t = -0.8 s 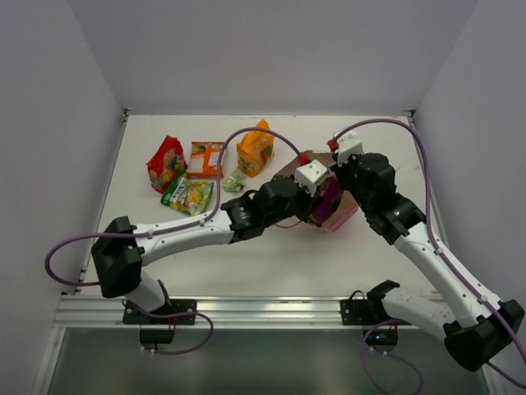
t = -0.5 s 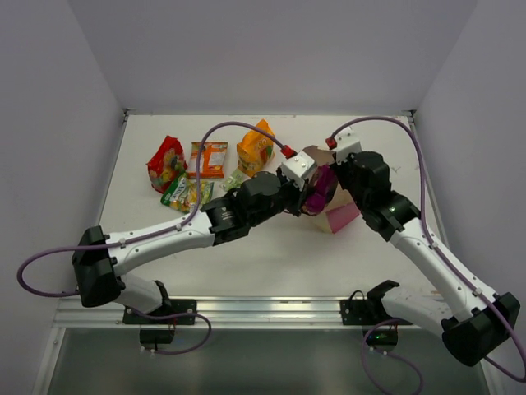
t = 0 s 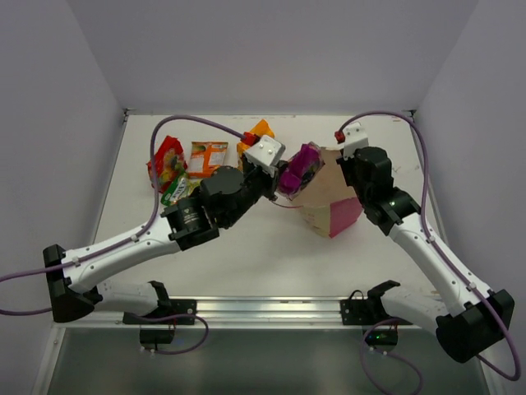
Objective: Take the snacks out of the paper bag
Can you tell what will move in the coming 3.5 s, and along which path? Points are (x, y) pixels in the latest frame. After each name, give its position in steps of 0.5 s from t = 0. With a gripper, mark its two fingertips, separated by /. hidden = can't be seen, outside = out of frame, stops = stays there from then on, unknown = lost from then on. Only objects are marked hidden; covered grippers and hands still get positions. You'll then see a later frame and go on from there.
pink and tan paper bag: (328, 192) (330, 186) (348, 166) (358, 153) stops
purple snack bag: (300, 170) (235, 214) (230, 216) stops
robot's left gripper: (286, 161)/(286, 161) (241, 128)/(241, 128) (228, 162)/(237, 164) (208, 163)/(239, 169) (193, 138)/(227, 141) (119, 118)/(163, 117) (74, 163)/(118, 157) (89, 166)/(131, 160)
robot's right gripper: (351, 161)/(351, 161) (354, 163)/(354, 163) (376, 151)/(376, 151) (389, 136)/(390, 136) (388, 120)/(420, 129) (448, 166)/(500, 169) (450, 202)/(501, 202) (443, 198)/(493, 198)

